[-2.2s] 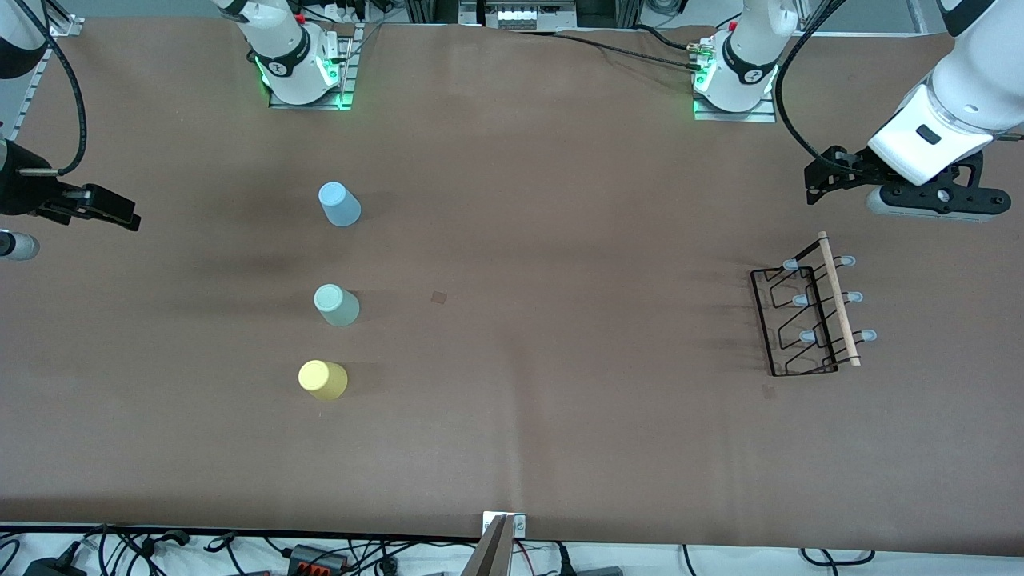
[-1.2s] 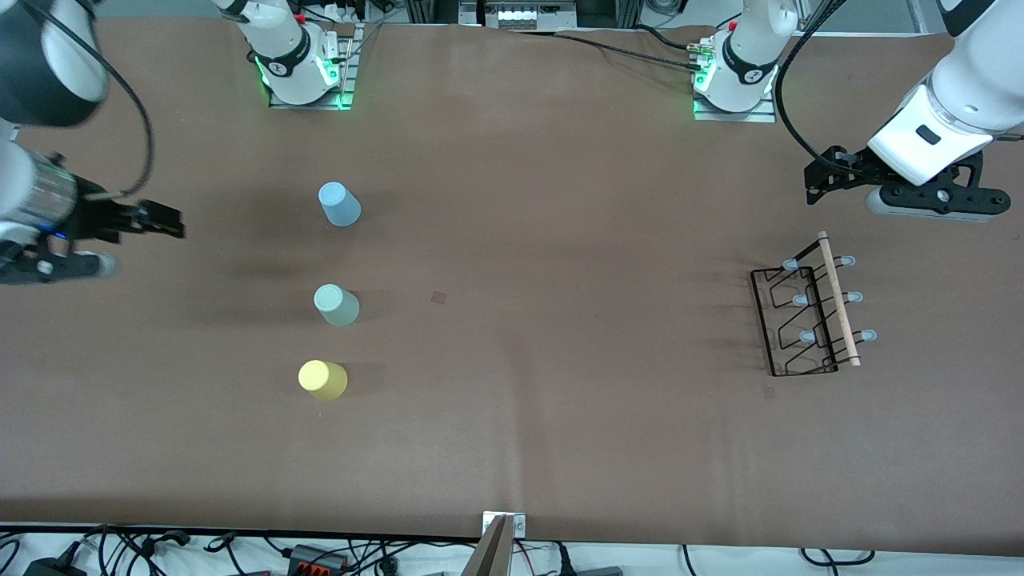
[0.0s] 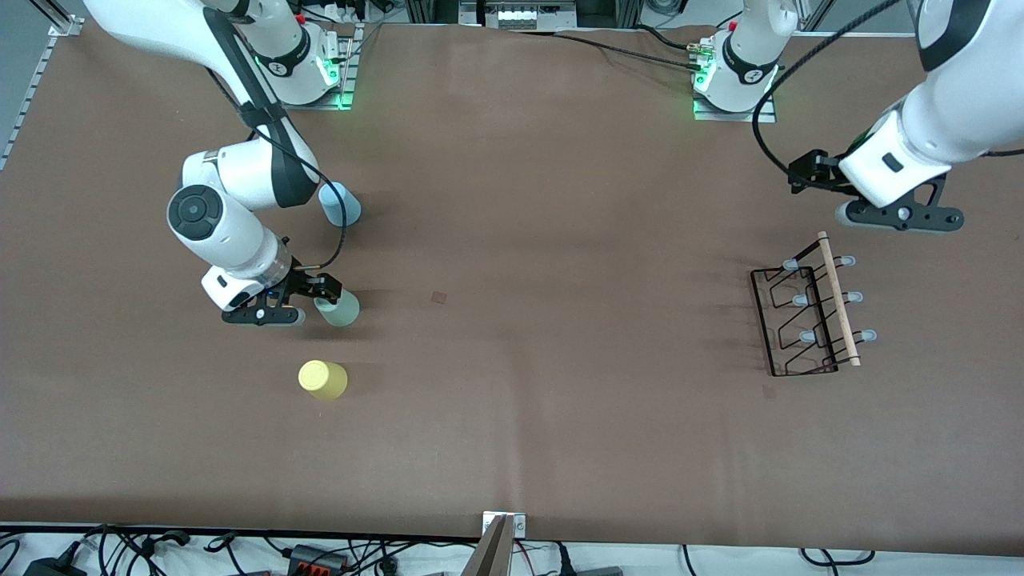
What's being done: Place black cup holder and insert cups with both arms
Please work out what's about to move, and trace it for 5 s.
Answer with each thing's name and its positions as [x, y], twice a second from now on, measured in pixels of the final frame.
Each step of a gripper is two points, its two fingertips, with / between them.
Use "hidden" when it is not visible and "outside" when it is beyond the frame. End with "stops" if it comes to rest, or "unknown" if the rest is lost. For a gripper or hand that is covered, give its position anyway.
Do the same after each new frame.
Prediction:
black wire cup holder with wooden handle: [810, 312] [810, 312] [810, 312] [810, 312] [810, 312] [809, 312] [803, 308] [768, 298] [679, 284] [613, 277] [597, 277]
pale green cup: [336, 304] [336, 304] [336, 304] [336, 304] [336, 304] [334, 306] [323, 303] [295, 285] [258, 251] [248, 234] [249, 234]
robot's left gripper: [795, 188]/[857, 193] [805, 229]/[865, 232] [822, 276]/[877, 273] [825, 303]/[875, 298] [807, 287]/[849, 284] [813, 285]/[834, 284] [825, 285]/[834, 284] [799, 269]/[808, 270] [684, 242]/[693, 243] [621, 241]/[629, 242] [581, 241]/[590, 241]
robot's right gripper: [287, 301]/[331, 301] [308, 300]/[350, 299] [313, 302]/[354, 301] [312, 302]/[353, 302] [308, 302]/[349, 301] [314, 303]/[343, 303] [310, 303]/[339, 301] [268, 285]/[299, 283] [224, 238]/[260, 235] [219, 228]/[255, 225] [219, 228]/[255, 225]

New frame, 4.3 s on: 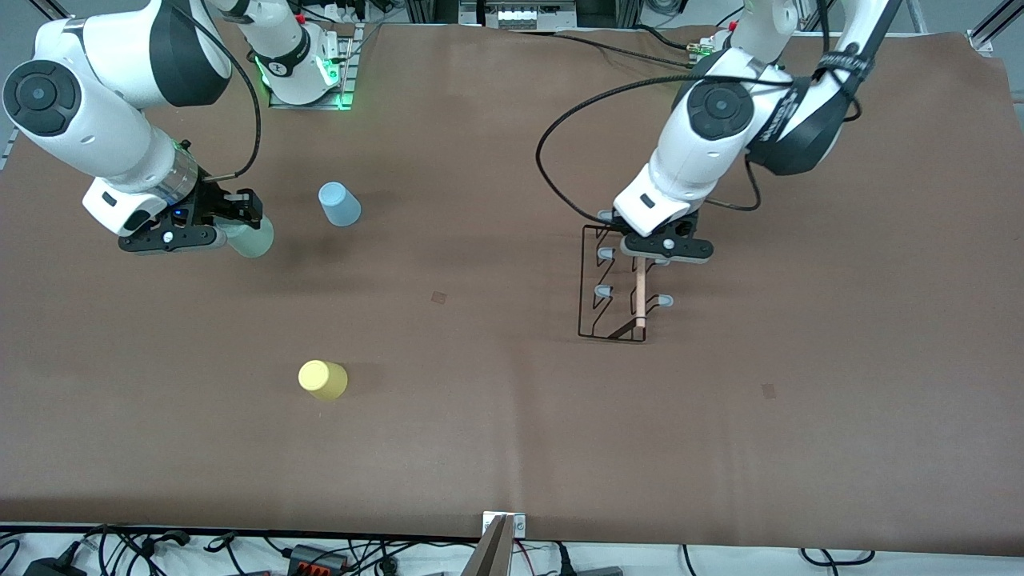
black wire cup holder with wooden handle: [619, 277] [603, 277] [587, 277] [574, 277] stops
pale green cup: [248, 234] [249, 234] [249, 234] [262, 231] [320, 218] [393, 209] [481, 206] [531, 213] [540, 229] [549, 235] [549, 238]
robot's left gripper: [636, 241]/[645, 242] [596, 237]/[604, 237] [572, 244]/[580, 244] [574, 253]/[595, 254] [619, 257]/[672, 260] [684, 267]/[739, 275] [734, 262]/[791, 271] [797, 257]/[859, 269] [820, 243]/[883, 255] [812, 213]/[874, 228] [810, 210]/[871, 225]
robot's right gripper: [218, 228]/[254, 225] [219, 228]/[255, 225] [219, 228]/[255, 225] [221, 227]/[257, 224] [270, 218]/[305, 218] [370, 192]/[403, 200] [470, 194]/[500, 207] [530, 190]/[559, 202] [533, 200]/[562, 212] [513, 204]/[556, 222] [351, 295]/[401, 298]

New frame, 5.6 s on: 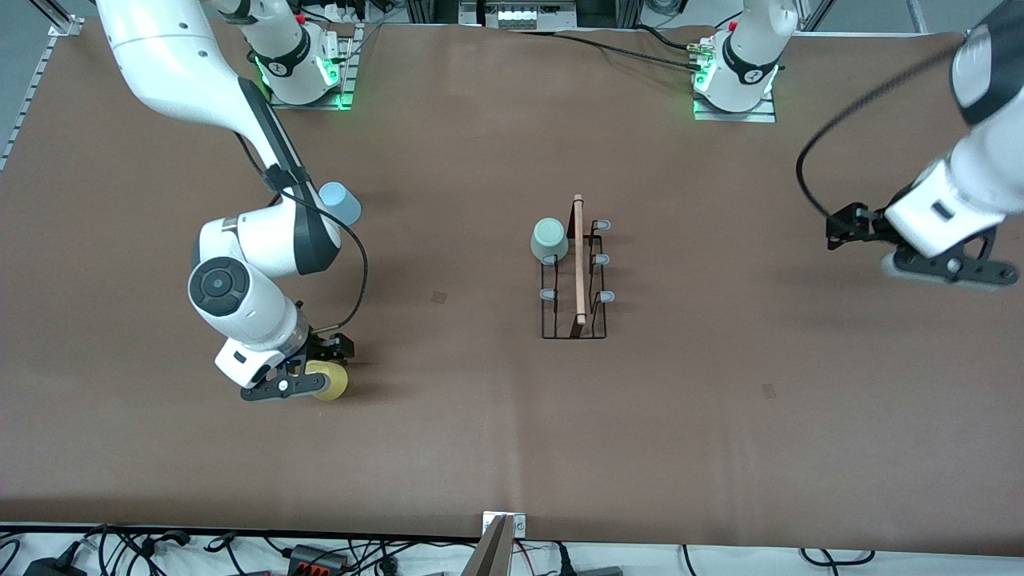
yellow cup: [323, 379] [323, 379] [326, 377] [397, 337] [468, 297] [520, 283] [543, 291] [548, 295] stops
robot's left gripper: [832, 244]/[895, 253] [839, 223]/[907, 232] [829, 212]/[894, 222] stops
robot's right gripper: [293, 369]/[341, 361] [282, 379]/[329, 371] [295, 384]/[329, 378] [306, 377]/[339, 370] [433, 296]/[467, 297] [496, 278]/[531, 279] [521, 286]/[554, 286] [516, 289]/[564, 289] [431, 304]/[483, 309] [186, 278]/[245, 290] [70, 206]/[134, 218]

